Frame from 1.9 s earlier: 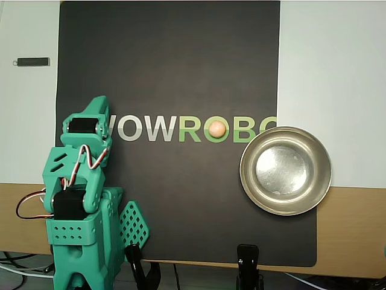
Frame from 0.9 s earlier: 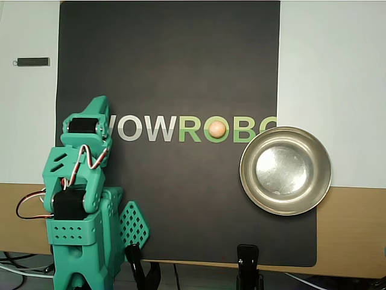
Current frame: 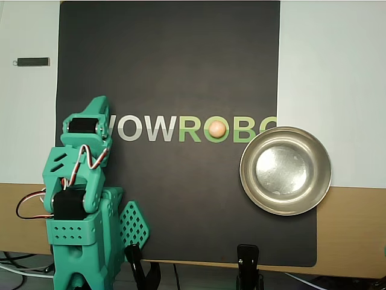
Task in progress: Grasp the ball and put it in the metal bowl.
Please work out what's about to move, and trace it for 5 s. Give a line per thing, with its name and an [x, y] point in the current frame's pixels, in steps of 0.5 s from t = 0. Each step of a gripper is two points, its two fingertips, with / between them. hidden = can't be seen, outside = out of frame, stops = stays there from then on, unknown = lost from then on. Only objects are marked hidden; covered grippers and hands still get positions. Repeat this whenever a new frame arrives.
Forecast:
green robot gripper: [103, 97]/[105, 101] [103, 97]/[105, 101] [103, 97]/[105, 101] [103, 97]/[105, 101] [103, 97]/[105, 101] [103, 97]/[105, 101] [104, 98]/[106, 103] [99, 94]/[102, 100] [108, 73]/[110, 80] [122, 76]/[122, 83] [137, 85]/[136, 91]

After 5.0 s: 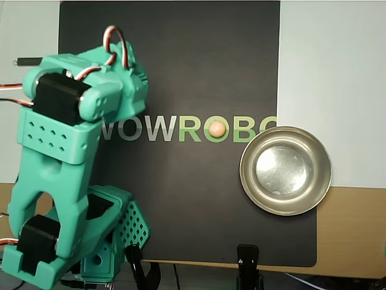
green robot gripper: [137, 85]/[136, 91] [142, 101]/[141, 106] [151, 123]/[149, 126] [154, 124]/[151, 128] [167, 132]/[164, 135] [180, 130]/[177, 134] [192, 130]/[188, 134] [203, 128]/[196, 135] [206, 125]/[195, 137] [207, 122]/[192, 139] [206, 123]/[188, 142]

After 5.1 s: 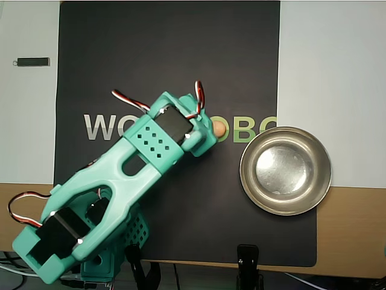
green robot gripper: [205, 123]/[188, 143] [207, 123]/[190, 144] [209, 124]/[193, 144] [211, 124]/[195, 145] [213, 124]/[197, 145] [214, 125]/[198, 146] [215, 125]/[199, 146] [216, 124]/[200, 145] [221, 121]/[204, 142] stops

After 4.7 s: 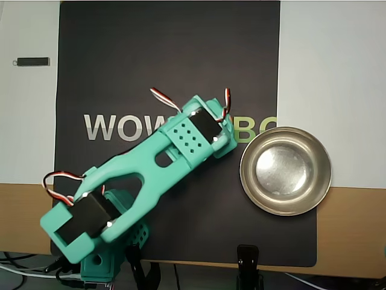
green robot gripper: [221, 120]/[204, 141] [223, 119]/[206, 139] [224, 117]/[208, 138] [225, 117]/[209, 138] [226, 117]/[210, 138] [227, 118]/[212, 137] [226, 120]/[213, 135] [225, 121]/[214, 134] [227, 120]/[216, 134] [229, 120]/[218, 133] [251, 133]/[238, 145]

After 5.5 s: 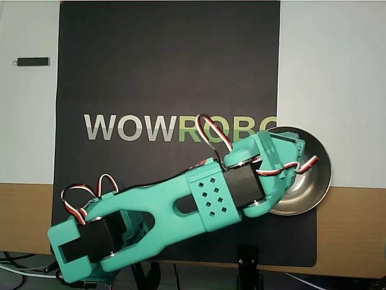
green robot gripper: [286, 155]/[272, 165] [293, 164]/[279, 173] [293, 174]/[278, 182] [293, 177]/[278, 185] [294, 177]/[279, 184] [298, 174]/[279, 184] [300, 172]/[279, 184] [299, 169]/[278, 182] [299, 166]/[278, 179] [298, 163]/[277, 176] [270, 134]/[250, 149]

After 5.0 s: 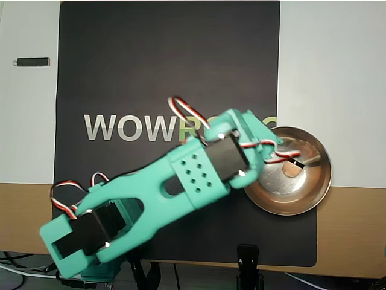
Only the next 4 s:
green robot gripper: [270, 134]/[250, 149] [192, 100]/[177, 118] [134, 83]/[125, 103] [120, 74]/[116, 89] [110, 70]/[110, 80] [108, 71]/[109, 77] [109, 80]/[111, 86] [113, 95]/[115, 100] [113, 95]/[115, 100]

